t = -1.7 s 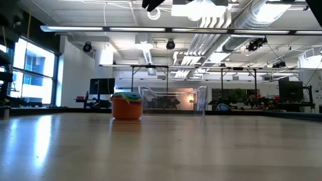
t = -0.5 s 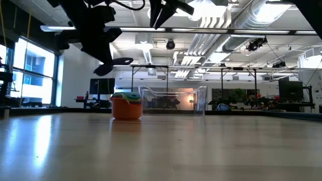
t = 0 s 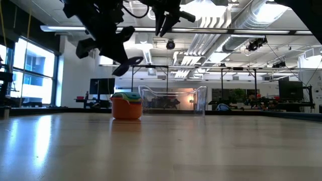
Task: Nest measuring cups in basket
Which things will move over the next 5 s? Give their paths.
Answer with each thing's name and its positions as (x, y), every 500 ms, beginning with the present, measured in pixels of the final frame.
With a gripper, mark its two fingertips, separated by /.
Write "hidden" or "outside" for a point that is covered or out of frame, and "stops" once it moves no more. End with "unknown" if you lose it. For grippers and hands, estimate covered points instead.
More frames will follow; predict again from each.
purple measuring cup: (126, 66) (126, 78) (127, 89) (128, 95) stops
robot's left gripper: (128, 63)/(128, 63) (130, 79)/(130, 79) (130, 80)/(129, 80) (131, 79)/(129, 80) (118, 77)/(117, 78) (91, 72)/(90, 72) (79, 59)/(78, 59) (72, 52)/(72, 52) (72, 52)/(72, 52) (72, 52)/(72, 52) (66, 55)/(65, 55)
robot's right gripper: (156, 36)/(160, 36) (158, 37)/(161, 38) (158, 37)/(161, 38) (158, 37)/(161, 38) (159, 38)/(162, 39) (154, 35)/(160, 38) (151, 33)/(166, 41) (133, 49)/(150, 57) (125, 74)/(145, 80) (124, 79)/(144, 84) (123, 86)/(143, 90)

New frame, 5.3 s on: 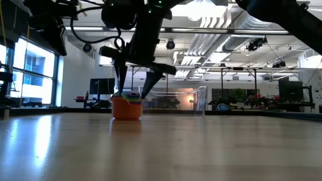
purple measuring cup: (128, 95) (128, 95) (127, 95) (129, 95) (128, 95) (126, 90) (126, 77) (140, 63) (155, 69) (163, 88) (165, 98)
teal measuring cup: (127, 98) (127, 98) (126, 98) (128, 98) (128, 98) (125, 93) (126, 79) (140, 65) (155, 70) (163, 89) (165, 99)
green measuring cup: (127, 102) (127, 102) (126, 102) (128, 102) (127, 102) (125, 97) (125, 84) (140, 69) (155, 73) (162, 92) (164, 102)
orange measuring cup: (126, 109) (126, 109) (125, 109) (126, 109) (126, 109) (123, 103) (124, 90) (139, 74) (154, 77) (161, 95) (162, 105)
robot's left gripper: (66, 55)/(66, 55) (66, 55)/(66, 55) (66, 55)/(66, 55) (66, 55)/(66, 55) (66, 55)/(66, 55) (66, 55)/(66, 55) (66, 55)/(66, 55) (67, 54)/(67, 55) (76, 51)/(76, 51) (79, 50)/(79, 50) (79, 50)/(79, 50)
robot's right gripper: (121, 94)/(142, 97) (120, 104)/(141, 106) (125, 104)/(138, 106) (130, 106)/(140, 107) (131, 106)/(140, 107) (128, 100)/(138, 102) (127, 90)/(136, 92) (141, 69)/(148, 71) (166, 72)/(171, 73) (169, 93)/(173, 93) (173, 101)/(178, 101)

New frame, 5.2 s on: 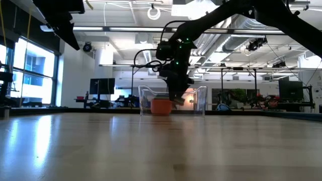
robot's left gripper: (79, 50)/(79, 50) (79, 47)/(79, 47) (94, 30)/(94, 29) (88, 30)/(88, 29) (85, 45)/(85, 44) (86, 50)/(85, 49) stops
robot's right gripper: (171, 101)/(177, 101) (170, 88)/(176, 89) (156, 48)/(163, 52) (138, 26)/(146, 33) (133, 15)/(141, 23) outside outside outside/(247, 7) (251, 38)/(252, 45) (251, 50)/(251, 59) (254, 50)/(251, 59)

